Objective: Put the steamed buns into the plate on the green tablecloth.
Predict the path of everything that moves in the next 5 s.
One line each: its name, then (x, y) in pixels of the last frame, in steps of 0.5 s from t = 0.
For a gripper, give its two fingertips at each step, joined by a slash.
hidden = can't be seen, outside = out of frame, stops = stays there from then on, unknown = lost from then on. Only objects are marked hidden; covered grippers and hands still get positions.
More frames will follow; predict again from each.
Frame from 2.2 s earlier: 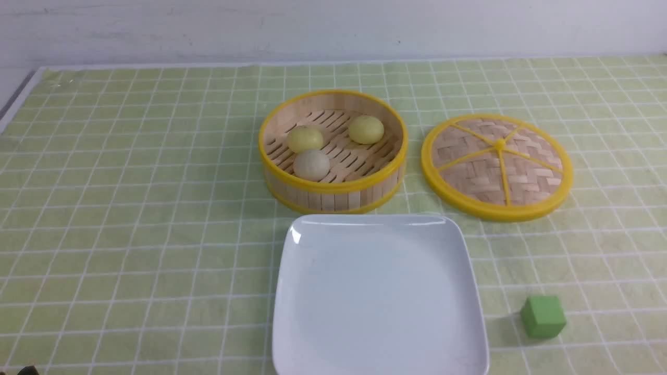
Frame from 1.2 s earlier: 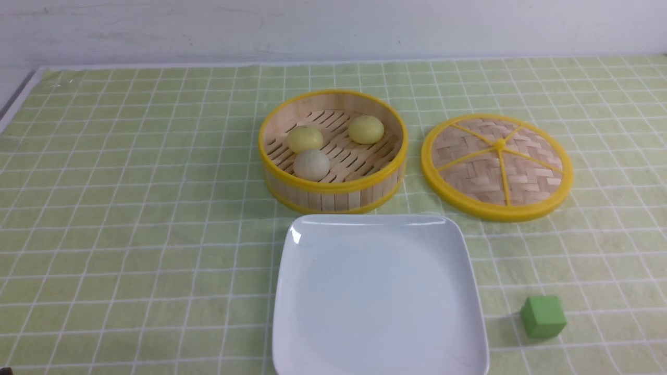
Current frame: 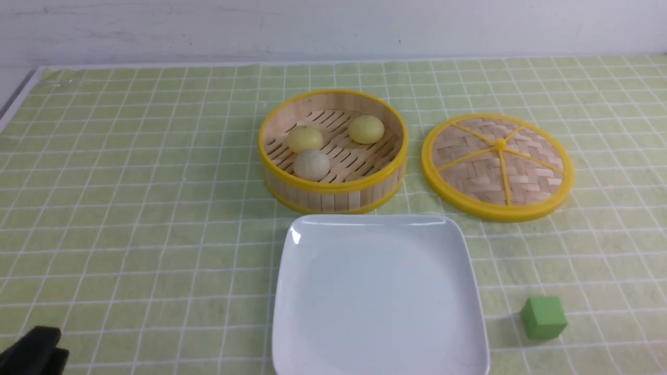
yellow steamed bun: (366, 129) (366, 129) (366, 129) (366, 129) (371, 130) (385, 158) (403, 205) (420, 251) (423, 260) stops
white steamed bun: (312, 165) (312, 165) (312, 165) (312, 165) (312, 165) (312, 165) (312, 165) (312, 165) (312, 165) (311, 165) (309, 150)
robot's left gripper: (57, 357)/(49, 338) outside (149, 347)/(150, 347) (135, 348)/(160, 340) (136, 338)/(163, 328) (133, 321)/(160, 310) (131, 312)/(158, 301) (141, 288)/(147, 285) (219, 179)/(225, 177) (292, 126)/(319, 127) (306, 163)/(309, 163)
robot's right gripper: outside outside (451, 235)/(459, 233) (384, 137)/(405, 129) (366, 130)/(380, 124) (421, 91)/(423, 90) (400, 257)/(418, 252) (456, 172)/(480, 163) (592, 301)/(592, 301) (581, 305)/(581, 304) (578, 302)/(579, 301)

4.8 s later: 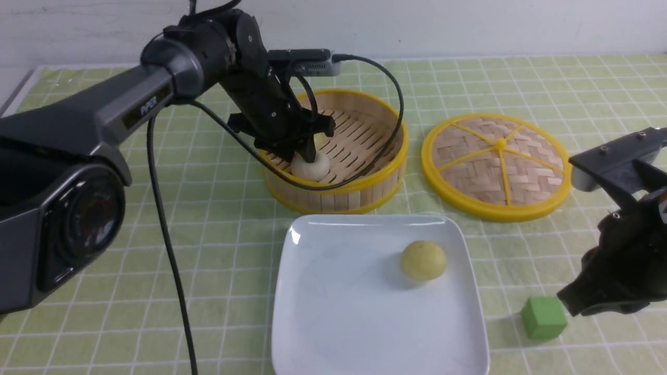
white steamed bun: (311, 165) (307, 128) (345, 250) (346, 256) (343, 257) (343, 257) (343, 257) (343, 257) hidden hidden hidden
yellow steamed bun: (305, 140) (305, 140) hidden hidden hidden (305, 140) (305, 140) (298, 126) (309, 189) (340, 325) (352, 322)
robot's left gripper: (294, 156)/(313, 157) (303, 118)/(305, 118) (341, 231)/(345, 231) (332, 188)/(366, 191) (315, 153)/(342, 159) (271, 128)/(272, 128) (284, 116)/(312, 109) (306, 134)/(312, 133) (285, 71)/(287, 71) (342, 306)/(349, 307) (351, 298)/(391, 306)
robot's right gripper: (578, 302)/(579, 301) (577, 301)/(579, 300) (575, 304)/(578, 303) (574, 305)/(578, 303) (573, 304)/(578, 302) (572, 305)/(577, 302) (563, 295)/(570, 292) (560, 293)/(568, 290) (561, 297)/(569, 292) (587, 312)/(596, 307) outside

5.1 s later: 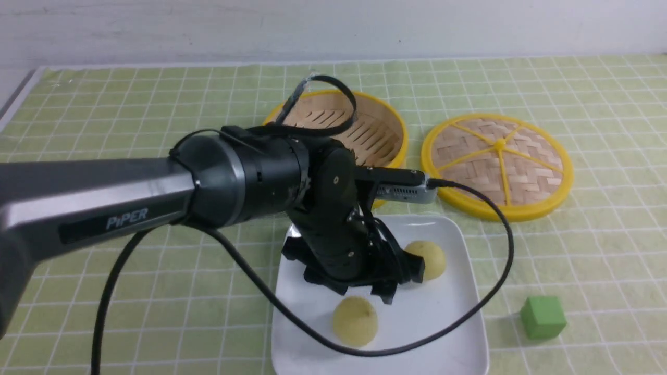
robot's left gripper: (350, 290)/(391, 298) (343, 265)/(385, 275) (346, 265)/(383, 274) (361, 255)/(362, 255) (273, 152)/(274, 152) (176, 206)/(177, 206) (179, 222)/(181, 222) (88, 280)/(91, 279) outside stops

